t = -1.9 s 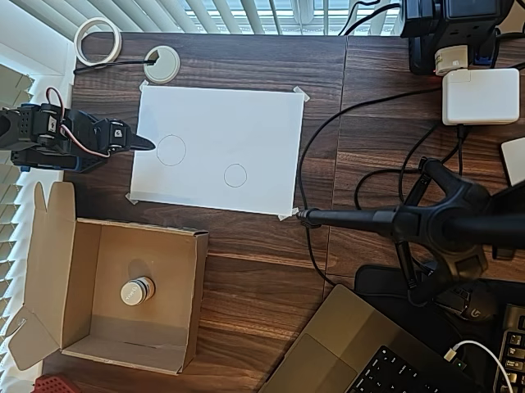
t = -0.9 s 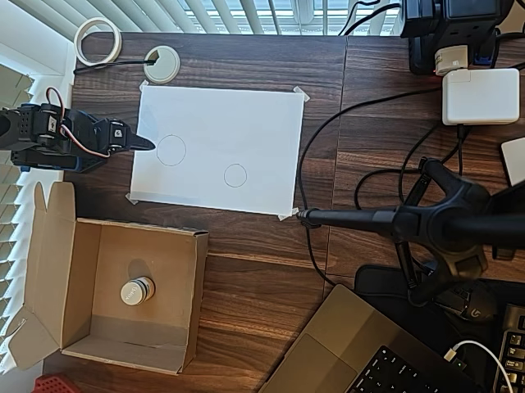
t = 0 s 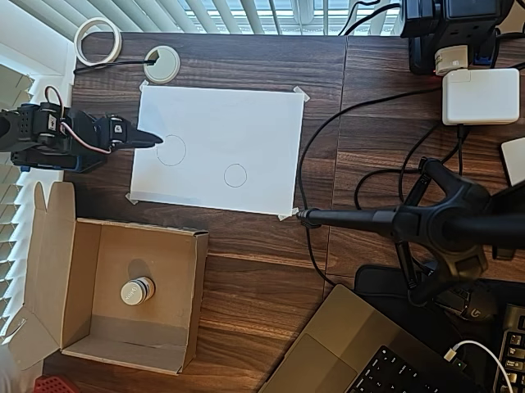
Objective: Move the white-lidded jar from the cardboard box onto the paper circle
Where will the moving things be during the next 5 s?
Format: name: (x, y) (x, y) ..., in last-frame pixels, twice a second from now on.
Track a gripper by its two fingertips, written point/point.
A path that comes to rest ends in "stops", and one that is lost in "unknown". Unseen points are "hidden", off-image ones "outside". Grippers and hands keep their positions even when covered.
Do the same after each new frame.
gripper: (156, 146)/(162, 143) (164, 150)/(175, 139) (159, 221)/(175, 209) (122, 336)/(155, 319) (145, 345)/(174, 325) (143, 320)/(169, 300) (140, 311)/(165, 290) (134, 309)/(159, 288) (128, 310)/(153, 291) stops

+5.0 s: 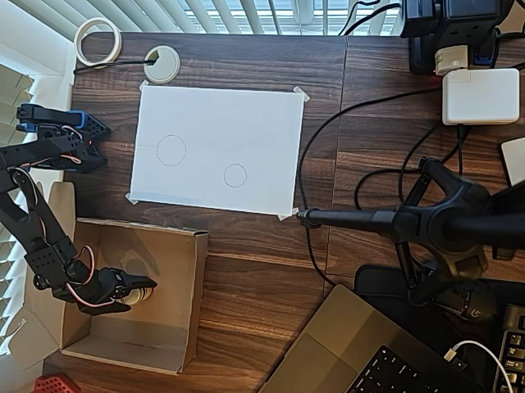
white-lidded jar: (137, 291) (134, 291) (134, 291) (131, 287) (129, 281) (128, 281) (134, 276) (141, 272) (190, 215) (231, 174) (237, 175)
gripper: (132, 309)/(155, 289) (132, 309)/(148, 296) (133, 308)/(148, 295) (133, 304)/(150, 288) (134, 296)/(152, 278) (128, 292)/(146, 275) (127, 296)/(142, 281) (135, 299)/(151, 279) (208, 204)/(213, 180) (245, 189)/(246, 168) (246, 186)/(246, 166)

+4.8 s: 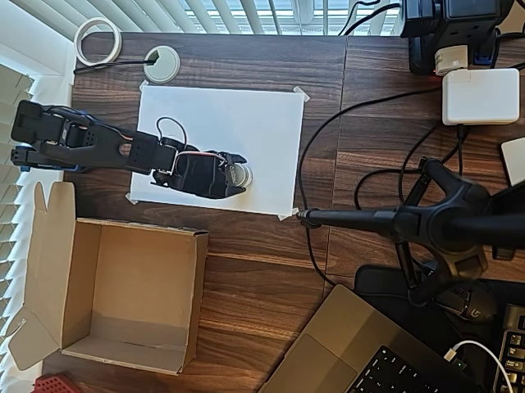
gripper: (247, 188)/(248, 167) (244, 186)/(244, 165) (245, 187)/(245, 165) (245, 197)/(249, 170) (213, 178)/(221, 149) (166, 146)/(166, 146) (159, 148)/(159, 148) stops

